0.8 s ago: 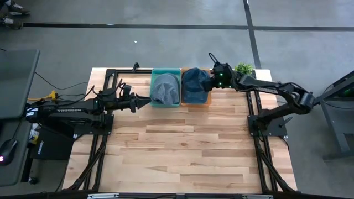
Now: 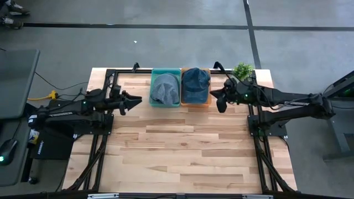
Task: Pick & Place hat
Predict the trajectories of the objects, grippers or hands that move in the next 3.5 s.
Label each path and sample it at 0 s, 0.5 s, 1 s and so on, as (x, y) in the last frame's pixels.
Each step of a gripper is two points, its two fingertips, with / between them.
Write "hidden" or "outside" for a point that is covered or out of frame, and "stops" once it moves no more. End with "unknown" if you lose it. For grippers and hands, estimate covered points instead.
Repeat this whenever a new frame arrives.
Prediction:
robot's left gripper: (143, 98)/(143, 101) (134, 97)/(134, 100) (137, 99)/(137, 102) (137, 96)/(137, 99) stops
robot's right gripper: (209, 92)/(209, 92) (209, 103)/(209, 103) (214, 103)/(214, 103) (223, 98)/(223, 98) (227, 99)/(227, 99) (226, 101)/(226, 101) stops

